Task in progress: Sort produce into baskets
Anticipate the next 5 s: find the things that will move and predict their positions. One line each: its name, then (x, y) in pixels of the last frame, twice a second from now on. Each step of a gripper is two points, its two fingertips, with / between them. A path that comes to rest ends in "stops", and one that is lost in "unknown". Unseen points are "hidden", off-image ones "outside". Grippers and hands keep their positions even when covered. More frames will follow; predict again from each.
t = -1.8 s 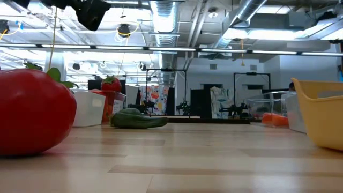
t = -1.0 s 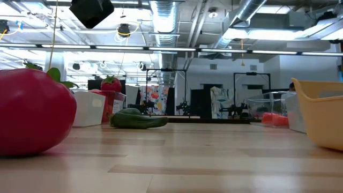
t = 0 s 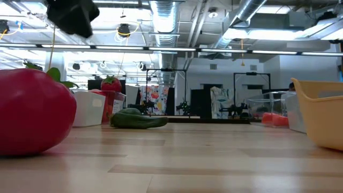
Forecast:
red tomato: (28, 112) (31, 111) (33, 111) (75, 45) (94, 20) (85, 38) (81, 62) (80, 78) (79, 86) hidden hidden
robot's left gripper: (86, 34)/outside (64, 109)/outside (63, 113)/outside (74, 76)/(14, 48) (110, 23)/(107, 14) (82, 38)/(87, 39) (78, 57)/(85, 62) (78, 77)/(83, 84) (76, 86)/(82, 93) (80, 85)/(86, 92) (82, 86)/(88, 92)
robot's right gripper: outside outside outside outside/(285, 26) (215, 35)/(216, 49) (153, 34)/(162, 47) (148, 44)/(159, 53) (149, 47)/(160, 56) (151, 51)/(162, 59) (146, 56)/(155, 62) (149, 87)/(158, 89)

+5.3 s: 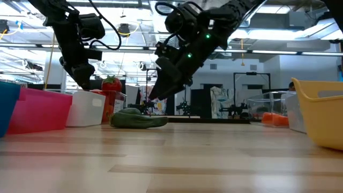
long green cucumber: (138, 121) (138, 121) (138, 121) (138, 121) (143, 113) (193, 94) (271, 71) (317, 57) hidden hidden hidden
robot's left gripper: (82, 86)/(88, 92) (82, 86)/(88, 92) (82, 87)/(88, 93) (82, 87)/(88, 93) (83, 87)/(88, 93) (83, 87)/(88, 93) (83, 87)/(89, 92) (87, 83)/(94, 89) (95, 69)/(103, 71) (119, 61)/(124, 51) (122, 83)/(130, 74)
robot's right gripper: (151, 97)/(160, 98) (151, 103)/(159, 106) (152, 109)/(161, 112) (142, 130)/(152, 130) (151, 122)/(154, 122) (196, 70)/(196, 74) (303, 49)/(303, 53) (339, 50)/(337, 53) (340, 53)/(335, 57) stops

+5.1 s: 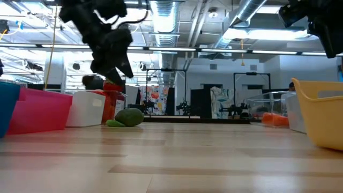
green avocado: (129, 117) (129, 117) (129, 117) (129, 117) (132, 93) (133, 69) hidden hidden hidden hidden hidden
robot's left gripper: (122, 86)/(131, 78) (126, 101)/(136, 103) (125, 113)/(134, 120) (127, 117)/(132, 121) (138, 100)/(141, 102) (107, 54)/(105, 50) (18, 11)/outside outside outside (54, 21)/(45, 8) (151, 43)/(143, 36)
robot's right gripper: (340, 53)/(335, 57) (339, 53)/(334, 57) (339, 53)/(333, 57) (339, 53)/(333, 57) (313, 42)/(310, 47) (301, 40)/(298, 47) stops

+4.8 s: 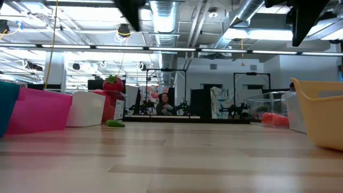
small green pepper: (115, 123) (115, 123) (115, 123) (115, 123) (115, 123) (124, 119) (187, 75) (227, 12) hidden hidden hidden
robot's left gripper: (135, 30)/(127, 13) (138, 76)/(133, 75) (124, 109)/(118, 111) (120, 121)/(115, 124) (119, 126)/(116, 128) (121, 126)/(120, 127) (192, 80)/(192, 79) (232, 7)/(232, 5) outside stops
robot's right gripper: (299, 39)/(296, 46) (299, 39)/(296, 46) (300, 39)/(296, 46) (299, 39)/(296, 46) (300, 39)/(296, 46) (299, 39)/(296, 46) (264, 31)/(263, 37) (241, 20)/(243, 25) (227, 1)/(229, 8) (228, 2)/(228, 5) (228, 3)/(228, 5)

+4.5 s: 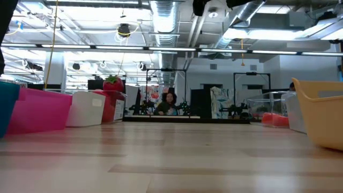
small green pepper: hidden hidden (264, 19) (324, 39) hidden hidden hidden hidden hidden hidden hidden
robot's left gripper: outside outside outside (222, 7)/outside (213, 1)/outside outside (113, 12)/(113, 12) (104, 40)/(104, 40) (101, 51)/(101, 51) stops
robot's right gripper: (228, 2)/(228, 5) (228, 3)/(228, 5) (255, 27)/(254, 28) (336, 50)/(333, 52) (332, 51)/(326, 54) (315, 46)/(310, 48) (271, 15)/(270, 16) (271, 29)/(271, 30) (272, 42)/(272, 42) (266, 57)/(266, 58) (265, 62)/(264, 62)

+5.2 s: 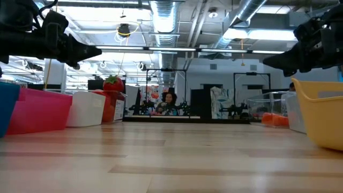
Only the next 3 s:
robot's left gripper: (102, 53)/(102, 53) (98, 75)/(98, 75) (95, 56)/(95, 56) stops
robot's right gripper: (265, 63)/(264, 63) (264, 64)/(264, 65) (267, 55)/(266, 56) stops

